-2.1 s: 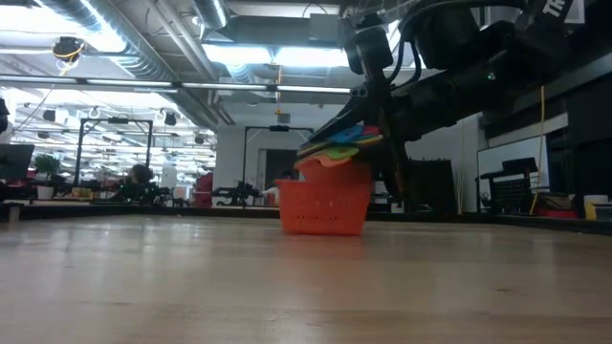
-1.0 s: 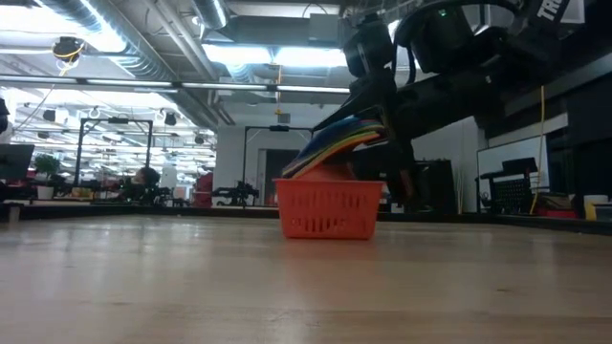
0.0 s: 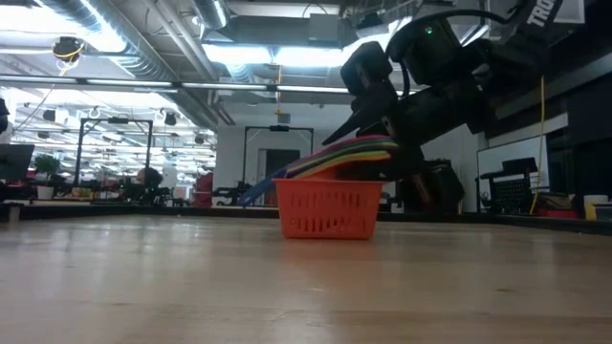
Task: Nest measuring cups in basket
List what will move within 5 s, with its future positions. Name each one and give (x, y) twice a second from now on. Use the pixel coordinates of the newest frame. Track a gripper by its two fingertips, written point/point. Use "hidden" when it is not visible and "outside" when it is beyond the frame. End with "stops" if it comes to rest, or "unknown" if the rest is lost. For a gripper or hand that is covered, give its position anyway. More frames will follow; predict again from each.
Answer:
orange plastic basket: (328, 208) (338, 209) (347, 209) (357, 209) stops
stack of colorful measuring cups: (336, 167) (346, 170) (357, 173) (368, 176) (368, 176) (368, 176) (367, 177) stops
small blue measuring cup: (274, 183) (288, 183) (303, 183) (318, 183) (318, 183) (318, 183) (319, 180) (320, 175) (316, 175) stops
robot's left gripper: outside outside (247, 9)/(244, 1) (242, 39)/(240, 31) (240, 46)/(237, 39) (267, 62)/(267, 55) (264, 113)/(265, 108) (264, 113)/(265, 108) (268, 110)/(270, 104) (270, 108)/(272, 102) (288, 143)/(293, 142)
robot's right gripper: (324, 146)/(337, 173) (327, 143)/(342, 170) (348, 135)/(363, 160) (381, 154)/(399, 176) (396, 143)/(414, 163) (420, 129)/(434, 146) (370, 114)/(379, 132) (366, 153)/(377, 168) (368, 94)/(376, 113) (372, 86)/(380, 107) (383, 105)/(392, 124)

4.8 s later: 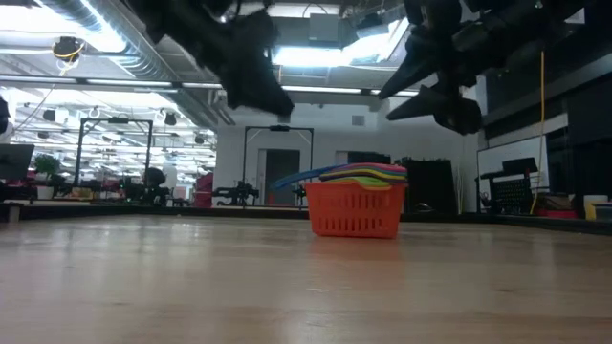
small blue measuring cup: (315, 176) (315, 176) (317, 172) (326, 170) (338, 167) (347, 165) stops
robot's left gripper: (290, 111)/(293, 105) (282, 186)/(287, 188) (285, 201)/(288, 202) (296, 193)/(298, 191) (303, 184)/(303, 181) (338, 139)/(340, 132) (318, 164)/(318, 160) (320, 160)/(323, 158) (337, 134)/(340, 130) (317, 152)/(319, 155) (315, 153)/(317, 156)

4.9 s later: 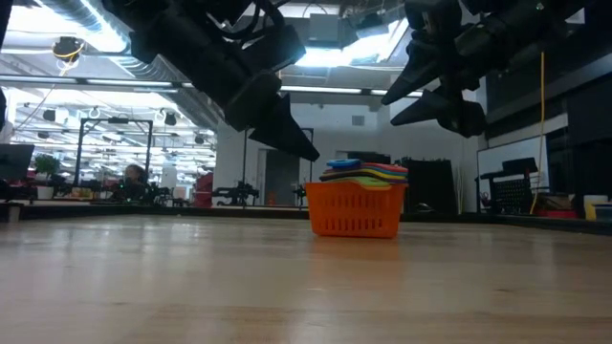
small blue measuring cup: (347, 165) (348, 165) (363, 165) stops
robot's left gripper: (314, 154)/(317, 157) (325, 171)/(328, 174) (353, 143)/(357, 141) (351, 33)/(355, 24) outside outside (159, 26)/(156, 17) (148, 64)/(146, 56) (152, 100)/(151, 93) (154, 107)/(150, 101) (151, 104)/(144, 98)
robot's right gripper: (383, 105)/(391, 123) (383, 104)/(391, 123) (382, 103)/(390, 122) (381, 74)/(387, 96) outside/(417, 9) outside/(452, 7) outside outside outside outside outside

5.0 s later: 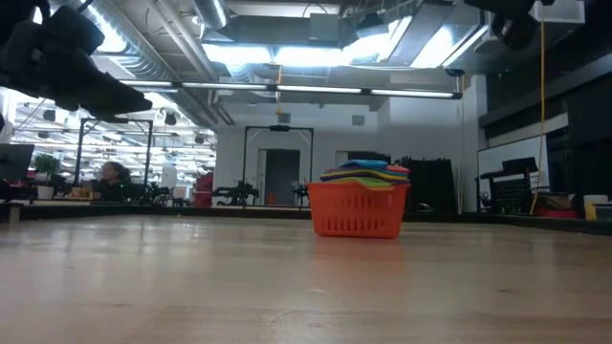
robot's right gripper: outside (456, 45)/(452, 61) (462, 68)/(456, 83) (477, 66)/(471, 81) (486, 60)/(478, 74) (478, 76)/(475, 86) (474, 86)/(471, 93) stops

